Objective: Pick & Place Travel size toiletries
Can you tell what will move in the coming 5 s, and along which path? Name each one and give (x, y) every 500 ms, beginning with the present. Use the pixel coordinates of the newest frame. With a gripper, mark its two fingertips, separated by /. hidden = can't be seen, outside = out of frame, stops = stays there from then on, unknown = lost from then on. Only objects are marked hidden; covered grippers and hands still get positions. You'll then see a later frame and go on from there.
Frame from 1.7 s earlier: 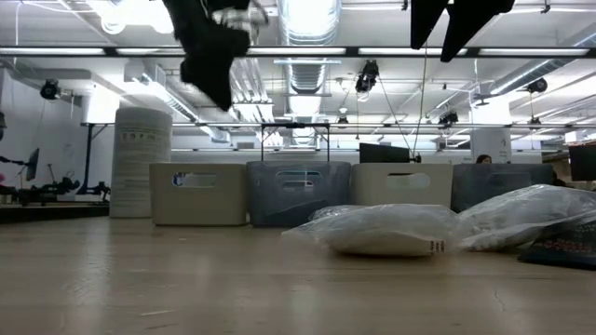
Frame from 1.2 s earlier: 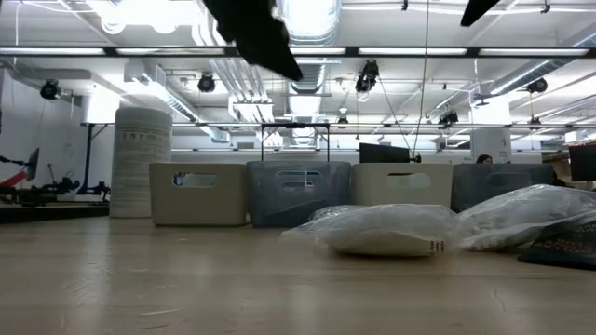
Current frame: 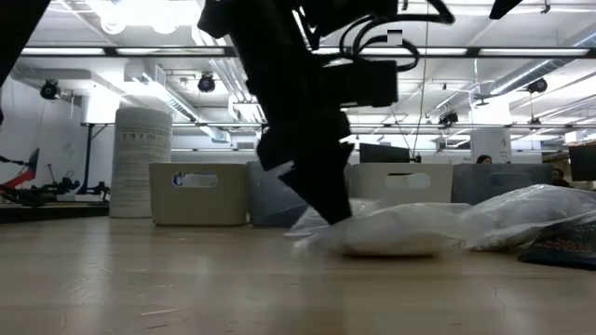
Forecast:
white vanity pack in clear wrapper: (337, 220) (277, 220) (252, 222) (251, 223) (252, 224) (253, 224) (261, 218) (241, 173) (214, 123) (197, 168) (195, 192)
robot's left gripper: (344, 217)/(347, 229) (263, 239)/(262, 248) (258, 142)/(260, 142) (252, 120)/(247, 116) (267, 154)/(263, 166) (274, 198)/(274, 237) (284, 207)/(285, 211) (258, 70)/(258, 70) (224, 69)/(224, 69) (210, 157)/(210, 158) (213, 141)/(212, 146)
robot's right gripper: outside/(496, 19) outside/(492, 19) outside/(489, 17) outside/(488, 17) outside/(489, 17) outside/(491, 18) outside/(498, 19) outside/(500, 16) outside/(493, 14) outside/(503, 14) outside/(513, 16)

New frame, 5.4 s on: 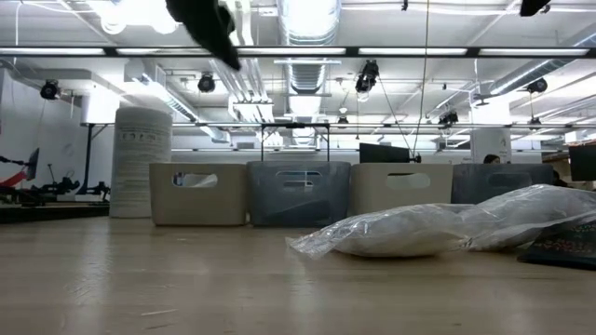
white vanity pack in clear wrapper: (389, 231) (389, 231) (356, 231) (271, 226) (265, 228) (263, 228) (241, 228) (227, 228) stops
robot's left gripper: (236, 70)/(229, 60) (337, 74)/(335, 57) (404, 193)/(416, 209) (282, 182)/(259, 195) (326, 121)/(324, 128) (309, 163)/(305, 166) (262, 216)/(242, 225) (284, 134)/(272, 128) (295, 88)/(291, 70) (286, 75)/(276, 52) (280, 71)/(267, 45)
robot's right gripper: outside/(529, 14) outside outside outside outside outside outside outside outside outside outside

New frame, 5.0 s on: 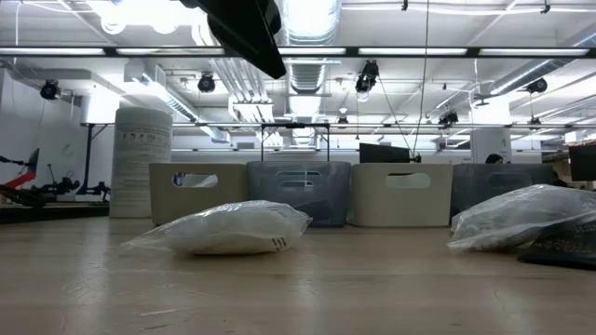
white vanity pack in clear wrapper: (227, 228) (227, 228) (227, 228) (225, 225) (215, 219) (209, 192) (204, 101) (222, 111) (197, 184) (197, 190) (197, 190)
robot's left gripper: (280, 71)/(267, 45) (225, 141)/(207, 130) (242, 193)/(226, 188) (231, 218)/(209, 211) (210, 243)/(187, 242) (209, 215)/(207, 215) (204, 99)/(203, 97) (210, 107)/(211, 106) (203, 174)/(206, 174) (198, 162)/(212, 158) (224, 98)/(234, 86)

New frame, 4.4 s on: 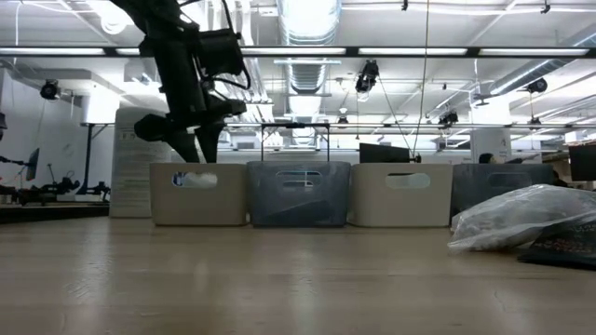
white vanity pack in clear wrapper: (523, 217) (523, 217) (523, 217) (523, 217) (523, 217) (523, 217) (519, 216) (508, 216) (505, 210) (473, 124) (435, 59)
robot's left gripper: (200, 168)/(212, 165) (213, 114)/(225, 103) (262, 46)/(265, 27) (262, 52)/(258, 21) (257, 0)/outside outside outside outside outside (248, 3)/outside outside
robot's right gripper: outside outside outside outside (557, 77)/outside (550, 181)/outside (518, 186)/outside (530, 195)/(578, 219) (545, 205)/(547, 206) (463, 73)/(463, 73) (432, 9)/(432, 9)

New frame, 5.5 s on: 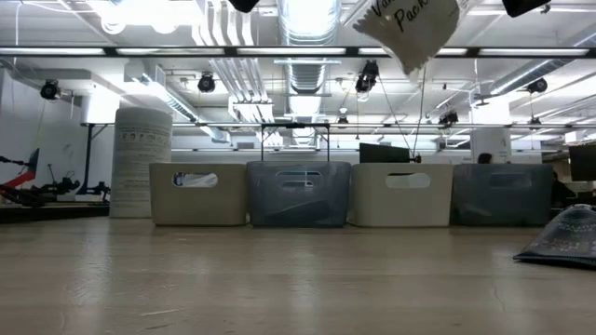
white vanity pack in clear wrapper: (412, 13) (412, 8) (412, 4) (412, 2) (411, 0) (410, 0) (385, 58) (320, 93) (255, 128) (203, 162) (202, 185)
robot's left gripper: outside outside (349, 3)/outside (354, 2)/outside (356, 5)/outside outside (337, 41)/(337, 41) (214, 77)/(214, 77) (191, 104)/(191, 104) (183, 141)/(183, 141) (186, 162)/(187, 163)

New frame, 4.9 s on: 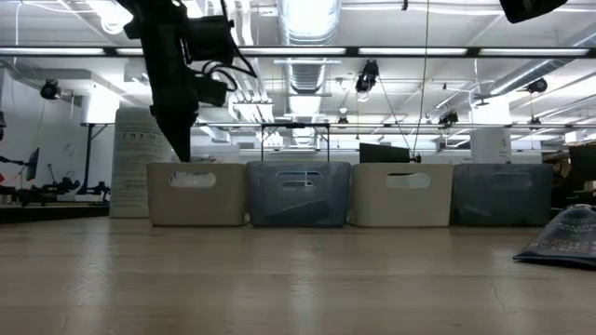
dark patterned toiletry pouch: (566, 239) (566, 239) (566, 239) (566, 239) (566, 239) (558, 224) (537, 186) (516, 147) (468, 94) (403, 31) (379, 5)
robot's left gripper: (187, 157)/(187, 157) (185, 149)/(188, 153) (224, 95)/(223, 82) (247, 75)/(243, 65) (245, 81)/(240, 72) (243, 84)/(238, 75) (239, 86)/(237, 71) (233, 70)/(231, 42) (227, 29)/(196, 8) outside outside
robot's right gripper: outside outside/(429, 9) (531, 68)/(590, 92) outside/(593, 134) outside/(548, 181) outside/(519, 231) outside/(566, 245) outside/(593, 208) (512, 24)/(503, 53) outside/(421, 22) outside/(414, 19)

